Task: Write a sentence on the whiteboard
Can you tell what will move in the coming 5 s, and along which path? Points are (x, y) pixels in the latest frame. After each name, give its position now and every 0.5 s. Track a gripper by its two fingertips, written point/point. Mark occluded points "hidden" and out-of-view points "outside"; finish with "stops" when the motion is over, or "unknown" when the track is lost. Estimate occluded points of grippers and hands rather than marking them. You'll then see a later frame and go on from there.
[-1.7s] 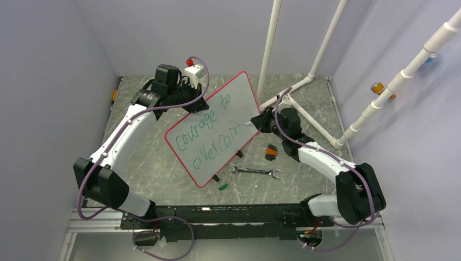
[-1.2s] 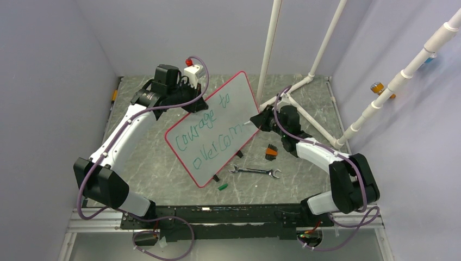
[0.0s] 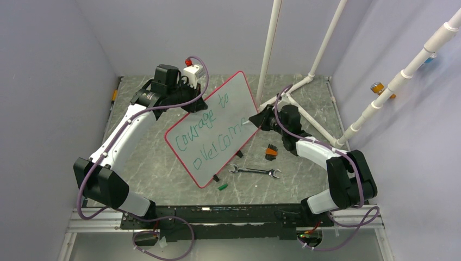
red-framed whiteboard: (217, 130) (217, 130) (217, 130) (217, 130) (217, 130) (213, 133) (212, 135) (211, 136) (208, 138) (209, 142) (209, 142)
white marker pen: (254, 120) (256, 118) (259, 117) (264, 116) (269, 115) (270, 117) stops
robot's left gripper: (206, 106)/(206, 106) (206, 106)/(206, 106) (206, 106)/(207, 107) (207, 106)/(207, 106) (206, 106)/(206, 106) (200, 113)/(201, 113) (198, 114)/(198, 114) (192, 115)/(194, 116) (186, 117)/(190, 119) (182, 124)/(189, 127) (181, 124)/(191, 129)
robot's right gripper: (250, 118)/(251, 119) (251, 121)/(252, 121) (255, 118)/(256, 118) (264, 111)/(266, 111) (268, 112)/(270, 112) (267, 115)/(268, 115) stops

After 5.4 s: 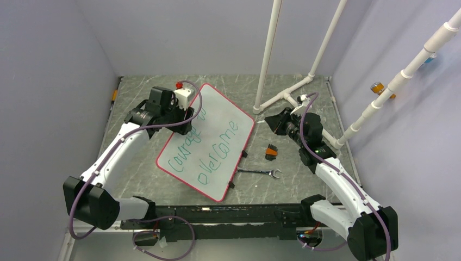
red-framed whiteboard: (209, 142) (209, 142) (209, 142) (209, 142) (209, 142) (205, 140) (193, 134) (189, 132) stops
white marker pen: (270, 120) (270, 120) (274, 119) (283, 116) (286, 119) stops
robot's left gripper: (180, 123)/(191, 128) (179, 119)/(191, 125) (187, 122)/(198, 129) (239, 160)/(240, 161) (245, 168)/(246, 168) (238, 162)/(239, 162) (222, 156)/(223, 156) (220, 153)/(222, 154) (223, 150)/(230, 158) (220, 175)/(224, 188) (221, 185)/(223, 195)
robot's right gripper: (267, 118)/(268, 118) (267, 118)/(268, 118) (268, 119)/(269, 119) (280, 114)/(282, 114) (282, 116)/(284, 116) stops

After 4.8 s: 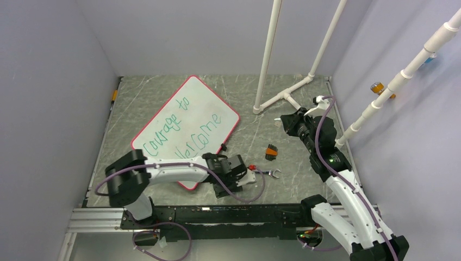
white marker pen: (287, 118) (287, 119) (284, 120) (276, 124) (269, 126) (264, 128) (261, 130) (259, 132) (259, 134) stops
robot's left gripper: (221, 183)/(223, 194) (222, 189)/(223, 192) (226, 180)/(226, 180) (230, 151)/(230, 151) (235, 145)/(235, 145) (238, 145)/(238, 145) (240, 147)/(240, 148) (241, 148)/(241, 148) (242, 146)/(243, 146) (243, 146)/(244, 146) (245, 143)/(245, 143)
robot's right gripper: (283, 116)/(285, 116) (284, 116)/(286, 116) (281, 117)/(283, 117) (272, 121)/(274, 121) (265, 124)/(267, 123) (260, 125)/(261, 125) (258, 127)/(259, 127) (257, 129)/(258, 129) (256, 133)/(257, 133) stops

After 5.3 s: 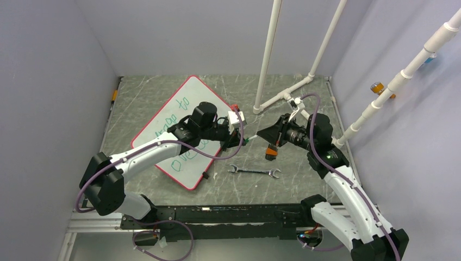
white marker pen: (261, 134) (261, 133) (260, 133) (254, 136) (249, 139) (247, 142) (247, 142) (248, 139) (253, 136) (266, 143) (279, 149)
green marker cap: (245, 141) (245, 141) (246, 141) (244, 146) (241, 151) (241, 155) (243, 156) (244, 153) (250, 150) (263, 156) (276, 162)
robot's left gripper: (245, 143)/(245, 143) (245, 143)/(245, 143) (246, 142)/(246, 142) (245, 145)/(245, 145) (241, 152)/(242, 152) (241, 159)/(241, 159) (242, 156)/(242, 156) (242, 146)/(241, 153) (237, 127)/(242, 142) (226, 118)/(238, 135) (219, 116)/(234, 130)
robot's right gripper: (258, 132)/(259, 131) (259, 130)/(260, 130) (257, 131)/(259, 131) (251, 136)/(252, 136) (243, 142)/(245, 141) (235, 146)/(236, 145) (234, 143)/(235, 141) (236, 142)/(237, 141) (252, 131)/(254, 131) (270, 143)/(272, 144) (280, 148)/(282, 149)

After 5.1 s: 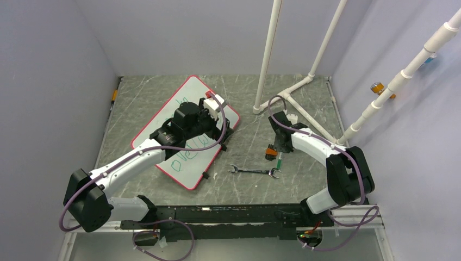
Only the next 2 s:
robot's left gripper: (218, 116)/(233, 130) (215, 115)/(231, 129) (209, 115)/(226, 128) (181, 104)/(205, 111) (144, 115)/(170, 117)
robot's right gripper: (281, 150)/(283, 150) (280, 149)/(286, 150) (275, 138)/(295, 144) (270, 119)/(290, 123) (265, 121)/(283, 122)

